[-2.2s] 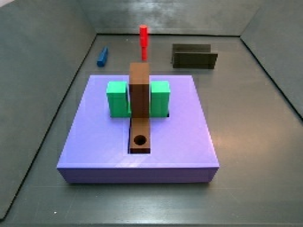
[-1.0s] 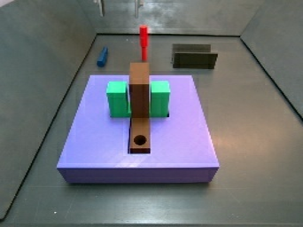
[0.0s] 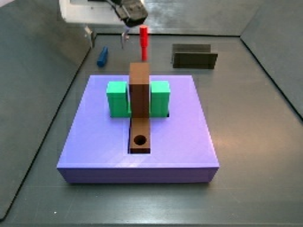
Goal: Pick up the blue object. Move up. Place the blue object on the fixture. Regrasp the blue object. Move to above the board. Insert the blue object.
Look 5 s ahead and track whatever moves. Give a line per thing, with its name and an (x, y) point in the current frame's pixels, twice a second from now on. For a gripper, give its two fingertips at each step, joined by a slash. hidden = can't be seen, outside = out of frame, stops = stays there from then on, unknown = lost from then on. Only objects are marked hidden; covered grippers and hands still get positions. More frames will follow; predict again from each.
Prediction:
blue peg: (102, 57) (102, 57) (102, 57) (102, 57) (102, 57) (102, 57) (99, 58) (98, 56) (97, 56) (102, 44) (108, 30)
gripper: (122, 48)/(93, 47) (115, 55)/(86, 54) (115, 58)/(87, 56) (111, 62)/(84, 60) (111, 61)/(84, 60) (112, 63)/(86, 62) (105, 63)/(93, 62) (104, 60)/(92, 60) (104, 59)/(92, 59) (103, 54)/(91, 53) (101, 44)/(88, 44)

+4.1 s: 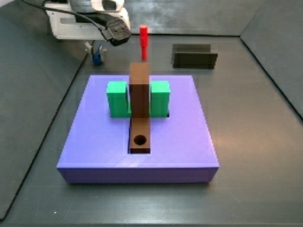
blue peg: (97, 56) (103, 41) (110, 27) (117, 14) (131, 8) (145, 3) (157, 5) (170, 12) (182, 20) (192, 31) (202, 43)
gripper: (103, 60)/(91, 60) (101, 48)/(88, 48) (105, 39)/(92, 39) (126, 12)/(112, 11) outside outside outside (176, 6)/(162, 10) (189, 18)/(175, 21) (202, 30)/(188, 33) (210, 42)/(196, 45)

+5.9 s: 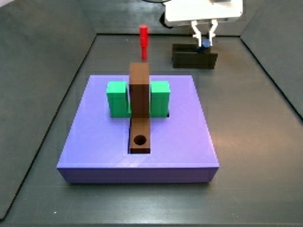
gripper: (211, 46)/(198, 47) (212, 49)/(198, 50) (211, 47)/(197, 49) (223, 40)/(192, 44) (237, 23)/(203, 29) (239, 25)/(206, 29) (239, 27)/(206, 29) (235, 26)/(202, 27) (230, 23)/(198, 23) (228, 24)/(195, 23) (221, 39)/(191, 35)

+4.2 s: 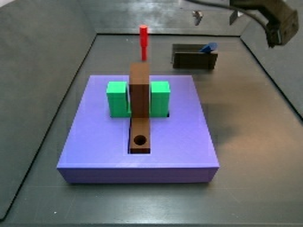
blue peg: (208, 48) (208, 48) (208, 48) (208, 48) (208, 48) (208, 48) (208, 44) (208, 38) (207, 34) hidden hidden
gripper: (230, 22)/(197, 22) (225, 30)/(193, 28) (221, 42)/(192, 39) (223, 49)/(194, 48) (224, 50)/(196, 50) (215, 50)/(202, 49) (213, 49)/(200, 48) (212, 47)/(199, 46) (220, 12)/(206, 12) outside outside

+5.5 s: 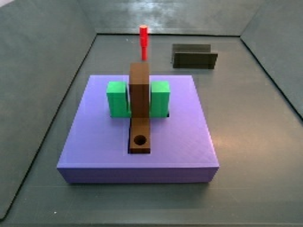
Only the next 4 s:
blue peg: hidden hidden hidden (143, 6) (146, 30) (146, 65) (144, 95) (139, 109) (136, 118)
gripper: outside outside outside outside (165, 18)/(128, 17) (163, 76)/(129, 78) (159, 104)/(129, 106) (153, 106)/(124, 108) (148, 116)/(120, 118)

